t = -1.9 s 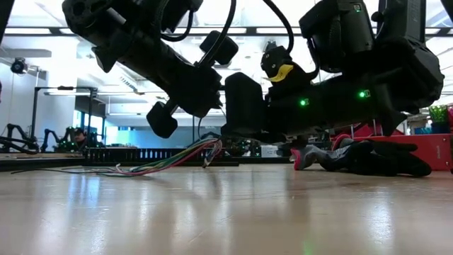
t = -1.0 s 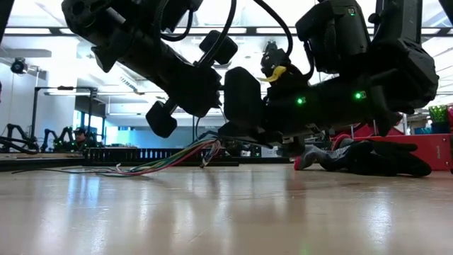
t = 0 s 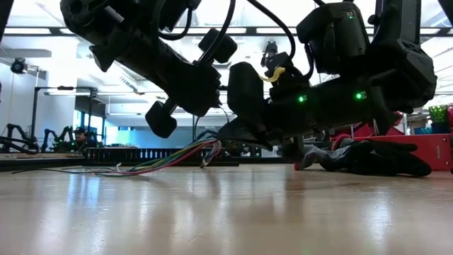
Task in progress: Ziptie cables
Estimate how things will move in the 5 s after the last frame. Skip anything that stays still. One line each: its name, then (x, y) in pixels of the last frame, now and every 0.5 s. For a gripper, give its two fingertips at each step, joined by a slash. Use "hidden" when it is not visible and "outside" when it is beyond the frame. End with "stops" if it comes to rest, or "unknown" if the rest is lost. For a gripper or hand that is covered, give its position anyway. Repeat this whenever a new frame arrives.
right gripper: (217, 132)/(219, 137) (222, 131)/(223, 135) (226, 130)/(228, 134) (226, 127)/(227, 131) (224, 123)/(225, 127) (222, 120)/(224, 124) (219, 120)/(221, 125) stops

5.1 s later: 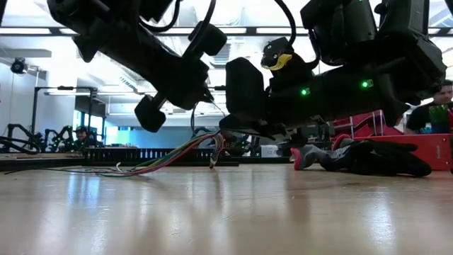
black zip tie: (210, 119) (208, 123) (205, 130) (205, 137) (206, 137) (208, 127) (209, 120) (210, 120) (207, 119) stops
left gripper: (214, 100)/(212, 103) (210, 106)/(207, 108) (204, 115)/(202, 118) (203, 123)/(201, 126) (204, 124)/(201, 126) (206, 111)/(204, 113) (208, 100)/(206, 103) stops
right gripper: (219, 123)/(220, 127) (219, 122)/(220, 127) (218, 132)/(219, 136) (215, 138)/(216, 142) (215, 136)/(216, 140) (218, 129)/(220, 133) (221, 125)/(223, 129) (225, 128)/(227, 132) (222, 123)/(224, 127) (220, 119)/(222, 124) (220, 119)/(222, 124)

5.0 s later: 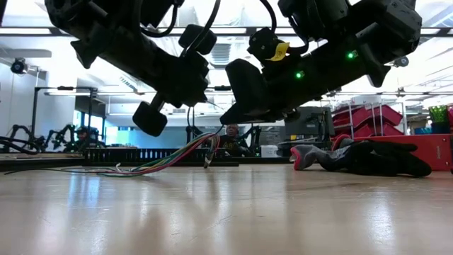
multicolored cable bundle: (170, 158) (170, 158) (170, 158) (170, 159) (170, 159) (170, 159) (170, 157) (171, 157) (171, 153) (170, 150) (172, 148)
black zip tie: (207, 118) (207, 118) (207, 118) (206, 123) (207, 122) (210, 118) (210, 113) (209, 110) (206, 105) (205, 100) (206, 96)
left gripper: (207, 99)/(205, 102) (209, 100)/(207, 103) (210, 100)/(208, 103) (210, 106)/(207, 110) (211, 103)/(209, 108) (215, 98)/(213, 102) (216, 91)/(214, 95) (215, 89)/(213, 93) (216, 83)/(214, 86) (217, 79)/(215, 82) (218, 75)/(216, 77)
right gripper: (220, 119)/(222, 124) (220, 119)/(222, 124) (220, 120)/(222, 125) (220, 121)/(223, 126) (221, 121)/(223, 126) (220, 120)/(222, 125) (220, 117)/(222, 122) (220, 115)/(222, 120) (218, 107)/(221, 113) (217, 103)/(220, 109) (220, 97)/(223, 103)

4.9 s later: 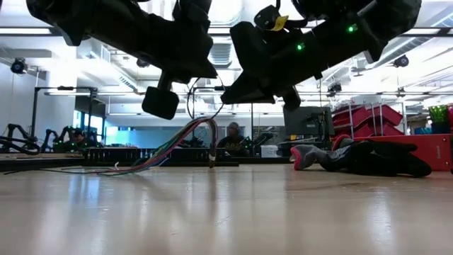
multicolored cable bundle: (172, 148) (171, 147) (172, 140) (161, 136) (160, 136) (165, 138) (172, 139) (172, 149) (170, 166) (170, 172) (170, 172)
black zip tie: (206, 96) (205, 95) (204, 87) (198, 82) (196, 82) (196, 86) (195, 90) (198, 103) (224, 132) (235, 144) (235, 145)
left gripper: (217, 75)/(215, 78) (220, 73)/(218, 76) (220, 64)/(217, 68) (217, 61)/(215, 64) (213, 60)/(211, 64) (206, 57)/(204, 66) (198, 52)/(198, 68) (197, 76)/(192, 96) (213, 87)/(209, 97) (232, 103)/(229, 109) (251, 123)/(248, 129)
right gripper: (220, 98)/(223, 103) (218, 96)/(221, 101) (216, 86)/(217, 91) (206, 81)/(208, 87) (204, 80)/(207, 86) (208, 80)/(211, 86) (213, 81)/(215, 86) (218, 87)/(221, 92) (246, 117)/(249, 121) (258, 128)/(261, 132) (257, 127)/(261, 131)

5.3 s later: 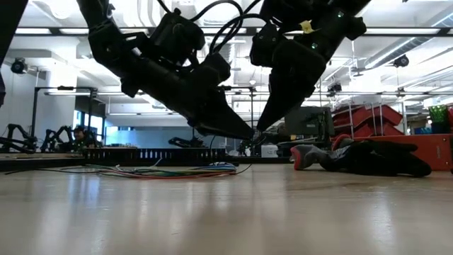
left gripper: (255, 132)/(251, 140) (259, 126)/(255, 131) (259, 126)/(256, 130) (258, 128)/(254, 132) (256, 128)/(253, 133) (256, 128)/(253, 133) (256, 128)/(253, 133) (256, 128)/(253, 133) (257, 127)/(254, 132) (258, 122)/(256, 127) (259, 118)/(257, 124)
right gripper: (257, 127)/(260, 131) (257, 127)/(261, 131) (258, 127)/(261, 131) (264, 132)/(269, 134) (292, 136)/(299, 138) (317, 108)/(323, 111) (326, 55)/(330, 59) (309, 58)/(313, 62) (302, 66)/(305, 72) (291, 114)/(294, 119) (274, 137)/(277, 141)

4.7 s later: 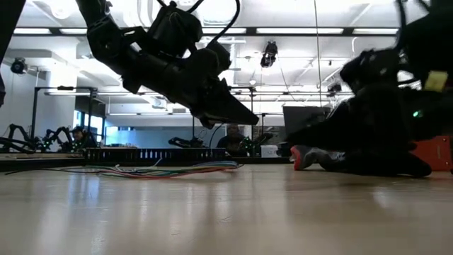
right gripper: (285, 138)/(289, 142) (264, 135)/(268, 140) (261, 118)/(263, 122) (260, 118)/(263, 123) (260, 117)/(262, 122) (271, 118)/(273, 123) (285, 120)/(287, 125) (284, 96)/(288, 101) (268, 115)/(272, 120) stops

